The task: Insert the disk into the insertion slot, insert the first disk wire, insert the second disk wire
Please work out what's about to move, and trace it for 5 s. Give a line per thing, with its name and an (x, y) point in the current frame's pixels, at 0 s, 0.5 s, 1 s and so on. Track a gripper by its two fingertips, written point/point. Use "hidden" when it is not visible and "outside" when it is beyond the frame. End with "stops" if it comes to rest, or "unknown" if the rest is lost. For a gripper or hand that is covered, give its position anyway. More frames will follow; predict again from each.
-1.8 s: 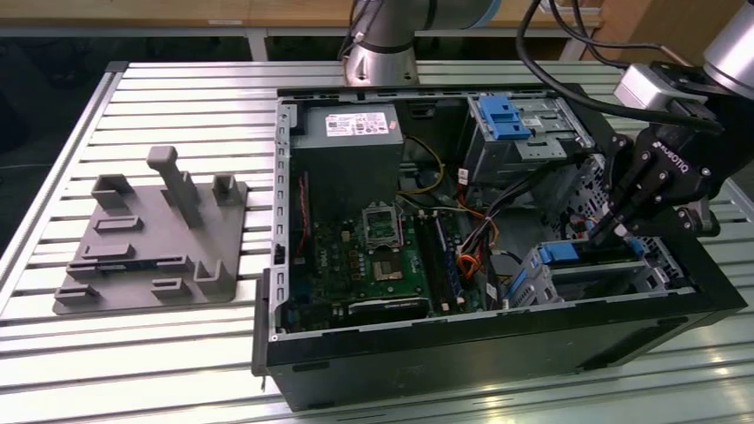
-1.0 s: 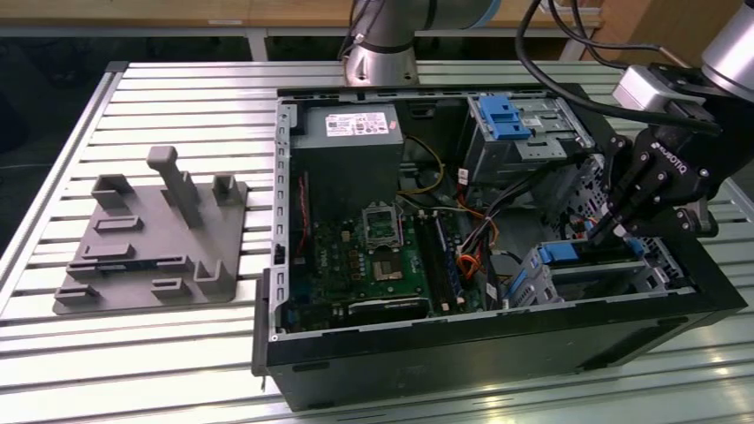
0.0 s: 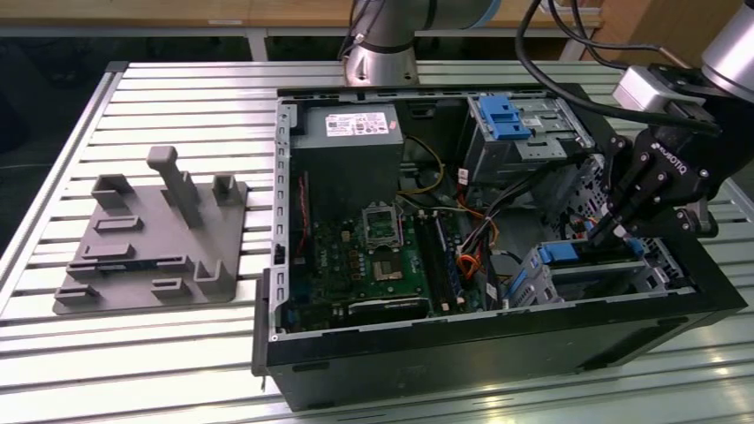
gripper: (599, 242)/(602, 245) (600, 242)/(602, 245) (600, 243)/(602, 246) (598, 240)/(603, 248) (595, 232)/(610, 254) (598, 227)/(613, 250) (601, 224)/(615, 246) (598, 224)/(612, 246) (602, 224)/(616, 246) (602, 223)/(617, 245) (605, 215)/(620, 237)

